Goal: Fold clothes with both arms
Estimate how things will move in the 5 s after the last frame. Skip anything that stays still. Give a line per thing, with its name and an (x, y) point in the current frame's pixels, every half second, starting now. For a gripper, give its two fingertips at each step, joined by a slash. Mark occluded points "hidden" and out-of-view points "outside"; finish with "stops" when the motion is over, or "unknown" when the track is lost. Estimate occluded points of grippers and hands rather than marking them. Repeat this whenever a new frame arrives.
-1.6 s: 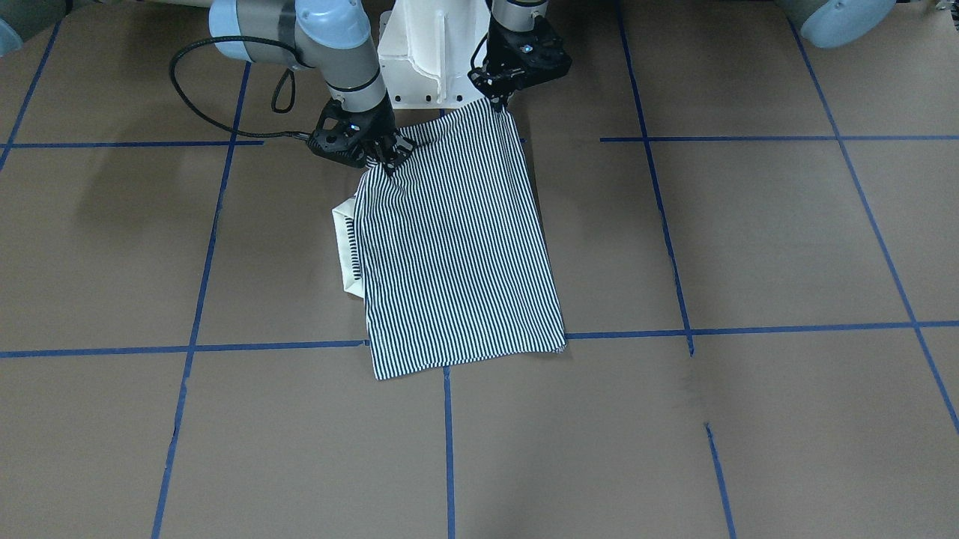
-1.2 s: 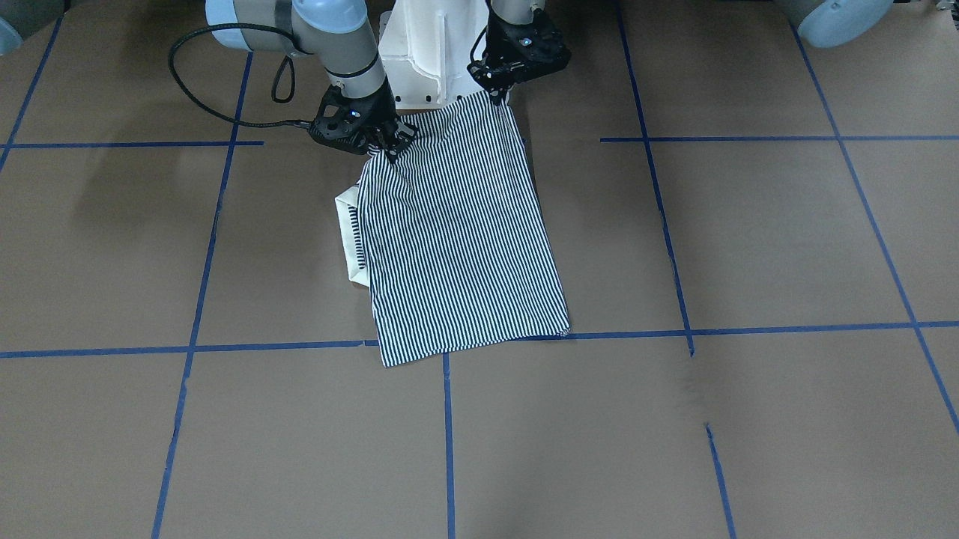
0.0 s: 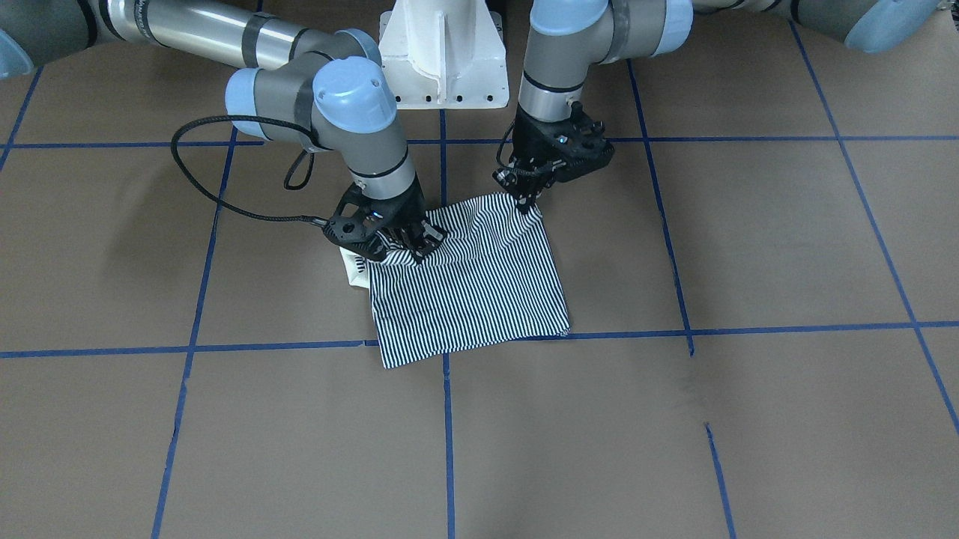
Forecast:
robot's left gripper: (524, 211)/(523, 212) (591, 323)/(564, 334) (603, 312)/(554, 330) (540, 280)/(505, 307) (491, 257)/(462, 291) (463, 272)/(439, 304) (469, 269)/(449, 298) (470, 269)/(450, 295) (468, 263)/(449, 288) (465, 258)/(447, 282) (461, 261)/(449, 276)
robot's right gripper: (418, 257)/(416, 256) (413, 351)/(376, 335) (401, 363)/(349, 342) (360, 374)/(302, 361) (345, 373)/(286, 363) (341, 373)/(282, 363) (337, 371)/(278, 361) (315, 371)/(256, 361) (296, 374)/(238, 364) stops

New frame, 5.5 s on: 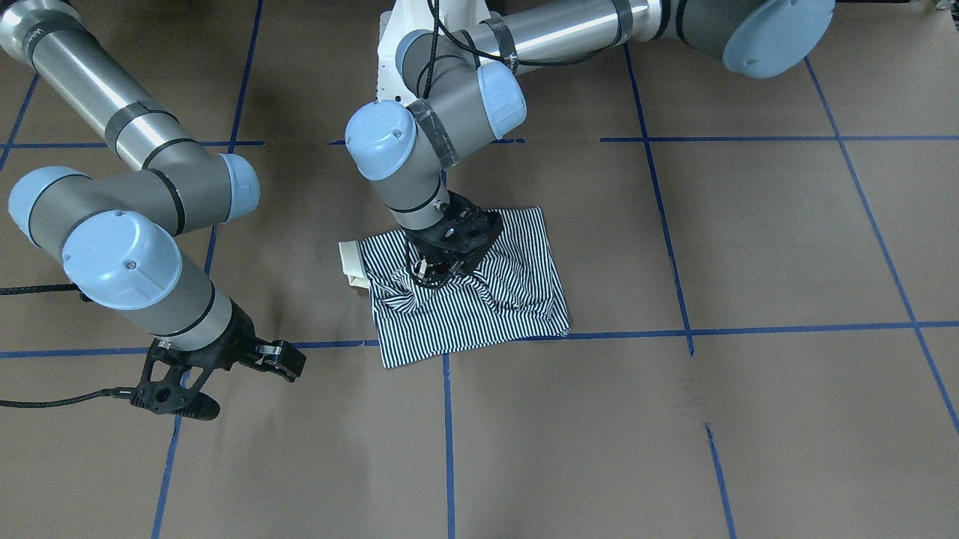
robot's left gripper: (461, 275)/(461, 275) (470, 302)/(470, 303) (469, 336)/(467, 338) (496, 339)/(471, 374) (559, 312)/(524, 355) (633, 284)/(593, 319) (648, 279)/(607, 313) (658, 279)/(617, 314) (659, 279)/(619, 314) (664, 277)/(621, 310) (757, 242)/(698, 263)
robot's right gripper: (293, 375)/(235, 365) (292, 375)/(234, 366) (292, 376)/(234, 366) (291, 374)/(232, 364) (310, 343)/(250, 336) (389, 293)/(329, 290) (414, 304)/(358, 303) (416, 320)/(361, 321) (378, 372)/(320, 377) (351, 399)/(288, 408) (237, 373)/(161, 387)

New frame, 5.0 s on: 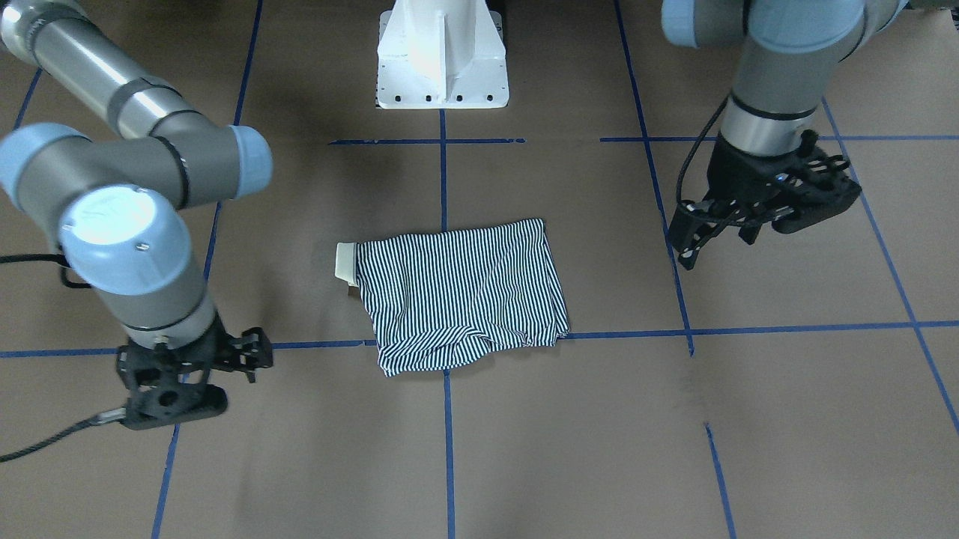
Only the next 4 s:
robot's left gripper: (744, 245)/(687, 268) (949, 228)/(868, 233) outside outside outside outside outside stops
robot's right gripper: (255, 379)/(180, 391) (16, 311)/outside outside outside outside outside outside stops

